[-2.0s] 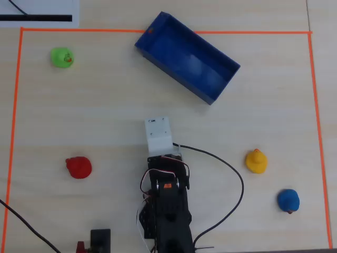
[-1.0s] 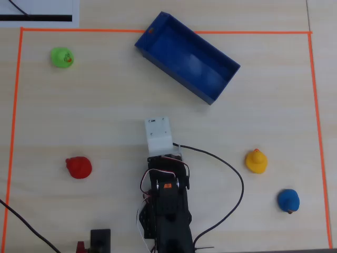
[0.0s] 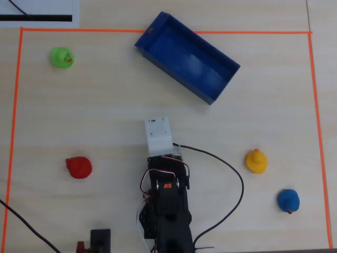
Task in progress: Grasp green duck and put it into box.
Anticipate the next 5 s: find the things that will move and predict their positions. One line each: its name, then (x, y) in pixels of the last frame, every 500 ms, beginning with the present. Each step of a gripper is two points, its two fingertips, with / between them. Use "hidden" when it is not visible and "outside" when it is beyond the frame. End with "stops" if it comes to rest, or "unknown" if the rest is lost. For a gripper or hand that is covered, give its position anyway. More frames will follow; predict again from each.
gripper: (164, 158)/(163, 158) (164, 158)/(163, 158) (163, 158)/(163, 158) (140, 110)/(140, 110) (90, 62)/(76, 68) (76, 56)/(53, 66) (76, 45)/(52, 54) (70, 46)/(46, 55) (67, 46)/(44, 55) (72, 45)/(51, 53) (70, 44)/(67, 46)

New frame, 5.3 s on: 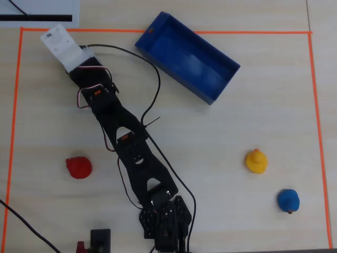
green rubber duck: hidden hidden hidden hidden (203, 54) hidden (200, 81) stops
gripper: (74, 43)/(71, 45) (127, 14)/(123, 15) (227, 37)/(225, 35) (207, 49)/(204, 48) (203, 53)/(200, 52) (206, 52)/(195, 50) (184, 55)/(184, 55) (178, 132)/(178, 132) (172, 151)/(172, 151) (169, 158)/(169, 158) (169, 159)/(169, 159)

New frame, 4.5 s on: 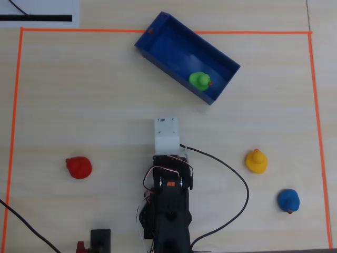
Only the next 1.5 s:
gripper: (169, 158)/(169, 158) (169, 159)/(169, 159) (162, 159)/(162, 159) (163, 159)/(163, 159)

